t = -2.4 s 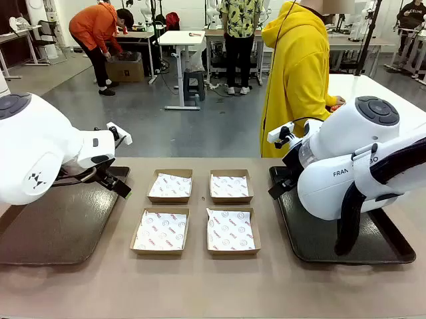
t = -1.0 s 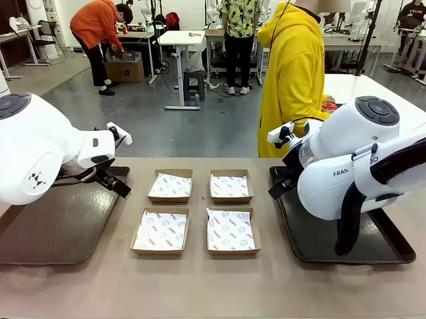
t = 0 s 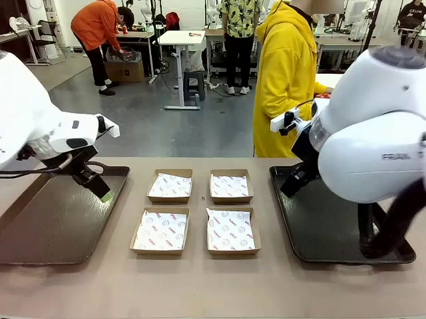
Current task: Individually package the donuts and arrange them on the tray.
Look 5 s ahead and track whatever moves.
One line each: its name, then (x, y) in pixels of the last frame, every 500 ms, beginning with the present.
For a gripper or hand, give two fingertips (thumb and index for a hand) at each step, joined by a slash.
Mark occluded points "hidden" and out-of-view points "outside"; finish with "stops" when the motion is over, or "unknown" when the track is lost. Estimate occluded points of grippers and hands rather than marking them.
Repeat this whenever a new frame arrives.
black serving tray: (329, 102) (319, 108) (293, 118) (246, 117) (216, 123) (206, 133) (200, 133) (197, 134) (196, 136) (199, 136) (209, 131)
donut with purple and white sprinkles: hidden (308, 106) (270, 109) (229, 107) (207, 111) (199, 119) (189, 119) (185, 120) (182, 122) (184, 121) (194, 118)
red glazed donut: (324, 98) (319, 103) (291, 107) (252, 108) (232, 114) (227, 123) (221, 121) (217, 122) (214, 123) (215, 122) (225, 119)
chocolate donut: hidden hidden (285, 119) (233, 118) (200, 122) (188, 132) (181, 132) (178, 134) (177, 138) (180, 137) (190, 132)
yellow sprinkled donut: hidden hidden (308, 116) (260, 118) (230, 125) (221, 136) (218, 135) (217, 136) (215, 138) (217, 137) (226, 133)
hand on the left: outside outside (256, 117)/(251, 121) (207, 112)/(202, 116) (185, 114)/(179, 118) (170, 122)/(165, 125) (157, 124)/(150, 127) (152, 126)/(145, 130) (149, 129)/(143, 133) (152, 129)/(146, 133) (163, 124)/(158, 128)
hand on the right: (329, 92)/(335, 93) outside (316, 112)/(322, 115) (277, 118)/(283, 122) (254, 127)/(261, 130) (250, 136)/(258, 140) (249, 132)/(257, 137) (247, 133)/(254, 137) (243, 135)/(251, 139) (245, 135)/(252, 138) (253, 131)/(260, 135)
robot's left gripper: (106, 199)/(85, 182) (105, 200)/(84, 183) (99, 167)/(87, 167) (42, 150)/(56, 171) (31, 162)/(37, 185) (32, 164)/(38, 186) (32, 164)/(37, 186) (33, 164)/(38, 186) (33, 164)/(38, 186) (39, 156)/(40, 177) (97, 105)/(75, 117)
robot's right gripper: (310, 177)/(286, 196) (318, 171)/(293, 191) (316, 170)/(298, 165) (339, 170)/(341, 142) (363, 181)/(362, 153) stops

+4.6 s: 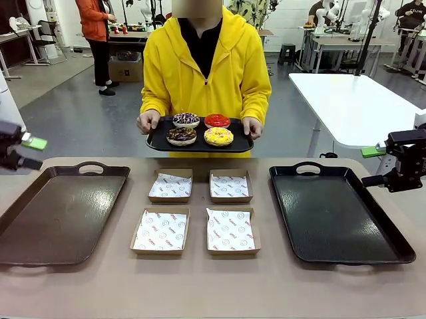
black serving tray: (200, 135) (211, 130) (218, 127) stops
donut with purple and white sprinkles: (186, 120) (197, 117) (204, 114) stops
red glazed donut: (217, 122) (226, 118) (233, 116) stops
chocolate donut: (181, 136) (192, 131) (200, 127) (202, 128) stops
yellow sprinkled donut: (218, 136) (228, 132) (235, 128) stops
paper-lined cardboard box: (170, 185) (170, 185) (170, 185) (170, 185) (170, 185) (170, 185) (170, 185) (170, 185) (168, 185) (165, 175) (158, 152)
hand on the left: (154, 128)/(148, 132) (166, 123)/(160, 127) (174, 120)/(168, 124) (176, 120)/(171, 124) (177, 120)/(171, 124) (177, 120)/(171, 124) (176, 120)/(170, 124) (177, 120)/(171, 124) (177, 120)/(171, 124) (176, 120)/(170, 124) (182, 115)/(175, 120)
hand on the right: (246, 134)/(254, 138) (254, 130)/(262, 134) (260, 128)/(268, 131) (260, 129)/(268, 132) (260, 129)/(268, 132) (260, 130)/(268, 132) (259, 129)/(268, 132) (260, 129)/(268, 132) (260, 128)/(268, 131) (259, 126)/(267, 130) (263, 128)/(269, 131)
robot's left gripper: (46, 147)/(42, 165) (110, 106)/(86, 115) (158, 138)/(131, 138) (167, 168)/(142, 164) (168, 168)/(143, 165) (167, 171)/(142, 168) (163, 181)/(141, 181) (154, 184)/(149, 184) (153, 187)/(148, 188) (151, 180)/(151, 180) (134, 142)/(134, 142)

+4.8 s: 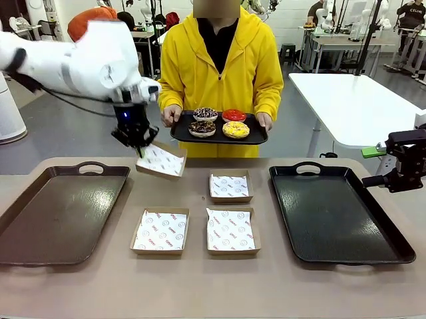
black serving tray: (219, 128) (221, 130) (221, 131) (222, 132) (222, 132) (221, 132) (214, 136) (208, 135) (211, 132) (215, 129) (218, 126)
donut with purple and white sprinkles: (205, 115) (206, 117) (199, 110) (189, 109) (163, 136) (159, 144) (159, 144) (135, 143) (116, 149) (96, 155) (80, 160)
red glazed donut: (234, 116) (235, 118) (235, 119) (236, 120) (235, 120) (233, 120) (227, 123) (222, 122) (225, 120) (228, 118) (232, 116)
chocolate donut: (202, 129) (203, 132) (203, 133) (203, 134) (205, 135) (202, 135) (197, 138) (191, 136) (194, 133) (197, 129) (201, 126)
yellow sprinkled donut: (236, 130) (237, 133) (237, 134) (238, 135) (239, 135) (237, 135) (232, 137) (226, 136) (228, 132) (231, 129) (234, 127)
paper-lined cardboard box: (161, 160) (152, 140) (153, 141) (154, 142) (154, 143) (154, 143) (154, 143) (130, 143) (110, 149) (90, 154) (74, 159)
hand on the left: (176, 121)/(170, 124) (190, 106)/(182, 113) (188, 108)/(191, 108) (179, 114)/(192, 111) (145, 137)/(159, 141) (149, 117)/(162, 120) (166, 126)/(160, 128) (161, 131)/(155, 133) (165, 128)/(160, 131) (169, 124)/(164, 129) (173, 121)/(169, 127)
hand on the right: (263, 126)/(268, 130) (264, 131)/(270, 133) (265, 132)/(270, 134) (265, 133)/(270, 135) (265, 132)/(270, 134) (263, 132)/(268, 134) (258, 132)/(263, 134) (253, 132)/(258, 134) (255, 129)/(260, 131) (256, 126)/(262, 128) (258, 123)/(264, 125)
robot's left gripper: (142, 157)/(141, 157) (131, 137)/(131, 137) (133, 138)/(133, 138) (133, 138)/(133, 138) (133, 138)/(133, 138) (133, 138)/(133, 138) (133, 138)/(133, 138) (108, 138)/(108, 138) (64, 150)/(64, 150) (50, 155)/(50, 155) (51, 156)/(50, 156)
robot's right gripper: (364, 183)/(362, 155) (364, 183)/(362, 155) (364, 183)/(362, 155) (364, 183)/(362, 155) (364, 183)/(362, 155) (364, 183)/(362, 155) (364, 183)/(362, 155) (340, 153)/(327, 127) (300, 137)/(277, 120) (275, 150)/(251, 138) (275, 150)/(251, 137)

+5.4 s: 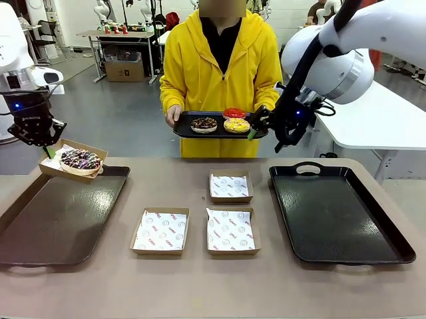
black serving tray: (220, 125) (214, 126) (214, 126) (214, 126) (213, 126) stops
donut with purple and white sprinkles: (80, 161) (83, 173) (85, 176) (86, 177) (91, 178) (96, 179) (99, 180) stops
chocolate donut: (204, 125) (198, 126) (198, 126) (198, 126) (198, 126) (196, 127) stops
yellow sprinkled donut: (236, 126) (231, 126) (232, 126) (231, 126) (231, 126) (230, 127) stops
paper-lined cardboard box: (74, 161) (77, 171) (80, 175) (81, 175) (86, 177) (91, 178) (94, 180) stops
paper-lined cardboard box: (231, 186) (231, 186) (231, 186) (231, 186) (231, 186) (231, 186) (231, 186) (231, 186) (230, 181) (228, 177) (229, 161)
hand on the left: (176, 120)/(172, 126) (170, 122)/(166, 127) stops
robot's left gripper: (51, 157)/(51, 157) (56, 164)/(56, 164) (60, 169)/(59, 169) (60, 170)/(60, 170) (65, 172)/(64, 172) (71, 174)/(71, 174) (75, 176)/(75, 176) (88, 173)/(64, 173) (87, 174)/(66, 175) (92, 171)/(63, 173) (75, 156)/(48, 167)
robot's right gripper: (275, 151)/(250, 140) (262, 168)/(235, 161) (259, 176)/(233, 171) (259, 178)/(233, 172) (263, 183)/(236, 180) (265, 185)/(239, 182) (265, 190)/(239, 188) (253, 191)/(248, 191) (252, 192)/(247, 191) (250, 190)/(249, 190) (248, 166)/(248, 166)

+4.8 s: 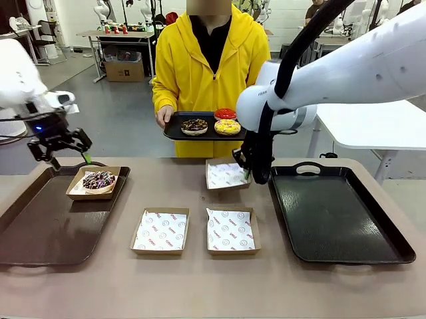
black serving tray: (210, 126) (209, 126) (209, 128) (209, 131) (210, 132) (210, 133) (208, 134) (200, 134) (195, 135) (199, 133) (209, 130)
red glazed donut: (226, 115) (225, 115) (225, 116) (225, 122) (227, 132) (228, 139) (228, 141) (229, 142) (245, 144) (299, 153) (312, 161)
chocolate donut: (194, 127) (193, 127) (192, 130) (193, 132) (194, 134) (193, 136) (191, 137) (184, 136) (178, 136) (182, 134) (191, 131)
yellow sprinkled donut: (227, 127) (227, 127) (226, 128) (226, 130) hidden hidden (223, 134) (217, 134) (213, 136) (216, 132) (226, 130)
paper-lined cardboard box: (228, 174) (232, 149) (232, 141) (230, 142) (229, 143) (229, 143) (229, 144) (229, 145) (249, 146) (307, 153) (320, 161)
hand on the left: (166, 122)/(162, 127) (174, 116)/(169, 122) (199, 113)/(198, 118) (218, 126)/(229, 125) (217, 139)/(229, 138) (203, 143)/(212, 144) (173, 133)/(173, 139) (155, 129)/(151, 135) (150, 130)/(145, 134) (152, 128)/(148, 132) (162, 125)/(158, 130)
hand on the right: outside outside (251, 123)/(256, 126) outside outside outside (246, 126)/(252, 130) (244, 127)/(250, 130) (240, 130)/(246, 132) (243, 128)/(249, 132) (253, 127)/(258, 130)
robot's left gripper: (89, 164)/(61, 170) (42, 146)/(22, 167) outside outside outside outside outside outside outside (41, 143)/(20, 161) (95, 166)/(66, 172)
robot's right gripper: (248, 179)/(247, 179) (253, 149)/(253, 149) (254, 146)/(254, 146) (250, 149)/(250, 149) (250, 148)/(250, 148) (250, 148)/(250, 148) (250, 148)/(250, 148) (250, 148)/(250, 148) (274, 147)/(273, 147) (331, 155)/(331, 155) (342, 165)/(341, 165)

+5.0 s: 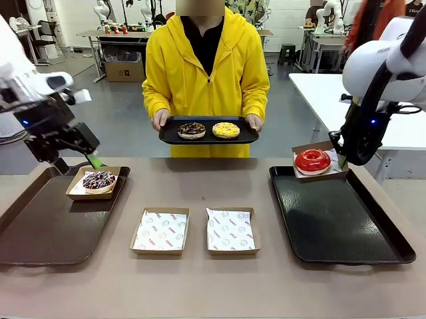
red glazed donut: (312, 161) (309, 164) (306, 167) (305, 168) (305, 168) (297, 172) (294, 178) stops
paper-lined cardboard box: (320, 161) (317, 164) (313, 166) (311, 167) (311, 167) (304, 171) (299, 177) (300, 178) stops
robot's left gripper: (95, 166)/(66, 172) (127, 194)/(97, 192) (142, 208)/(112, 205) (146, 210)/(114, 208) (145, 210)/(114, 208) (145, 220)/(112, 216) (147, 223)/(115, 220) (149, 229)/(117, 226) (149, 230)/(118, 228) (149, 233)/(122, 230) (140, 231)/(139, 230)
robot's right gripper: (342, 165)/(341, 165) (332, 172)/(332, 172) (332, 171)/(332, 171) (332, 171)/(332, 171) (332, 171)/(332, 171) (324, 174)/(324, 174) (320, 179)/(319, 179) (320, 180)/(320, 180) (319, 180)/(318, 180) (322, 180)/(317, 180) (332, 178)/(308, 177)

